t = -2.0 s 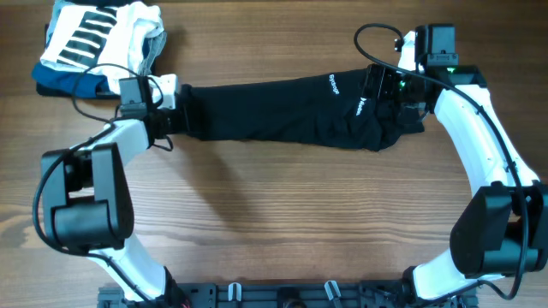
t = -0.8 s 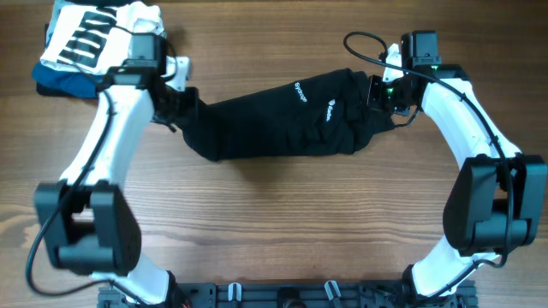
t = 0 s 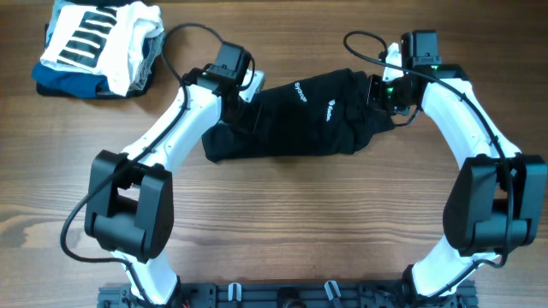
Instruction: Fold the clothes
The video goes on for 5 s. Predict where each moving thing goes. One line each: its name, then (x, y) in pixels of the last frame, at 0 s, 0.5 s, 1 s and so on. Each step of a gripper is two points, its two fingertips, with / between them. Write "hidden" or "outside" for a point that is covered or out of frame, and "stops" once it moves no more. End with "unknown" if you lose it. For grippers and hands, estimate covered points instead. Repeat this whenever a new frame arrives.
black shirt with white lettering: (300, 118) (300, 118) (300, 118) (300, 118) (300, 118) (299, 118) (298, 118) (298, 119) (298, 120) (288, 128) (296, 123)
robot's left gripper: (235, 117)/(271, 127) (219, 127)/(241, 127) (220, 127)/(220, 127) (275, 130)/(275, 130) (269, 127)/(273, 128) (215, 115)/(227, 114) (202, 114)/(212, 113) (179, 112)/(188, 111) (170, 108)/(177, 107) (145, 105)/(151, 103) (146, 104)/(153, 102)
robot's right gripper: (360, 101)/(367, 103) (359, 99)/(368, 101) (358, 98)/(369, 101) (358, 98)/(370, 101) (353, 95)/(379, 102) (360, 106)/(391, 114) (373, 108)/(373, 108) (395, 91)/(395, 91) (285, 89)/(285, 89) (221, 129)/(250, 121) (278, 94)/(317, 91)

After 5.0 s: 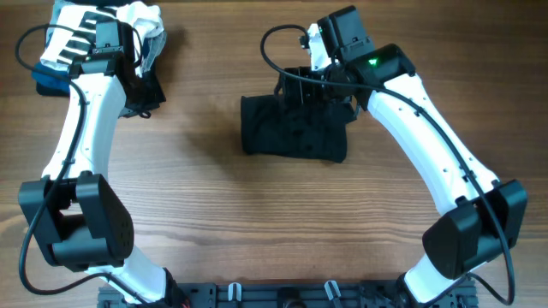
black shirt with white lettering: (296, 123) (296, 122) (296, 120) (295, 122) (294, 125) (294, 127) (294, 127) (290, 127) (285, 128) stops
robot's left gripper: (146, 104)/(153, 102) (146, 104)/(153, 102) (146, 104)/(153, 102) (146, 104)/(153, 102) (146, 104)/(153, 102) (146, 104)/(153, 102) (147, 106)/(153, 104) (122, 108)/(125, 107) (121, 107)/(125, 105) (122, 106)/(125, 105) (148, 96)/(151, 95)
robot's right gripper: (278, 94)/(317, 91) (259, 105)/(274, 102) (308, 104)/(333, 106) (299, 127)/(299, 127) (279, 135)/(294, 136) (269, 108)/(294, 108) (275, 112)/(276, 112) (249, 99)/(249, 99) (217, 139)/(221, 139) (207, 110)/(240, 104) (293, 119)/(293, 119)

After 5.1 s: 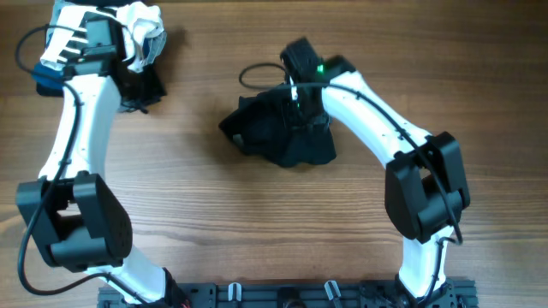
black shirt with white lettering: (281, 128) (281, 128) (281, 127) (282, 125) (283, 124) (279, 121) (278, 121) (279, 122) (280, 123) (268, 122) (254, 121)
robot's left gripper: (158, 94)/(161, 92) (171, 91)/(177, 89) (229, 91)/(244, 92) (308, 102)/(308, 102) (301, 110)/(301, 110) (286, 102)/(297, 99) (219, 132)/(256, 123) (213, 128)/(249, 118) (228, 136)/(257, 130) (256, 132)/(257, 132) (234, 123)/(236, 123)
robot's right gripper: (295, 127)/(295, 127) (293, 127)/(294, 127) (326, 58)/(366, 65) (367, 46)/(405, 59) stops

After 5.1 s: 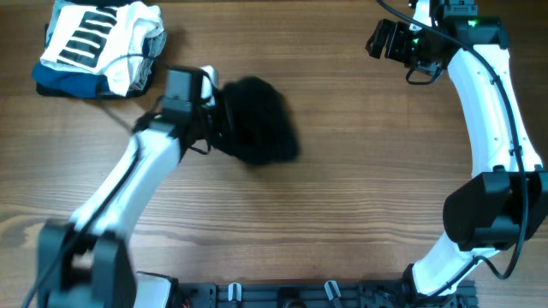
black shirt with white lettering: (252, 121) (208, 44) hidden hidden hidden (94, 12) (95, 26) (94, 26) (97, 27) (100, 31) (98, 37)
robot's left gripper: (230, 112)/(231, 111) (189, 32)/(190, 32) outside outside outside (85, 15)/(86, 14) (95, 62)/(105, 41) (45, 34)/(82, 13) outside (79, 31)/(119, 29) (78, 41)/(119, 38)

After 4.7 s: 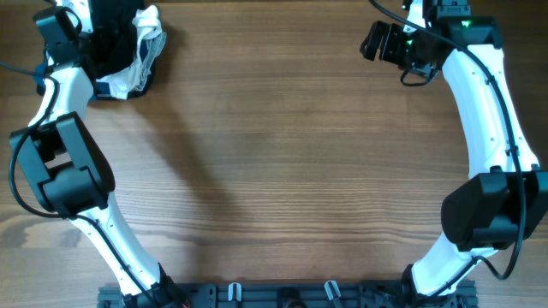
black shirt with white lettering: (100, 33) (97, 41) stops
robot's left gripper: (79, 32)/(119, 30) (73, 37)/(120, 34) (55, 9)/(113, 9) (55, 9)/(113, 9) (55, 10)/(113, 9) (55, 10)/(113, 9) (55, 10)/(113, 9) (55, 10)/(113, 9) (63, 31)/(121, 32) (104, 107)/(156, 108) (136, 155)/(183, 159)
robot's right gripper: (363, 48)/(401, 61) (370, 36)/(411, 45) (450, 28)/(516, 31) (472, 71)/(546, 72) (416, 123)/(468, 124) (386, 157)/(431, 153) stops

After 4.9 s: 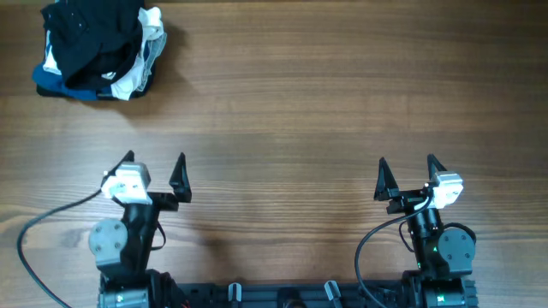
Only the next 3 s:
robot's left gripper: (134, 152)/(181, 155) (135, 160)/(181, 162) (126, 165)/(172, 162) stops

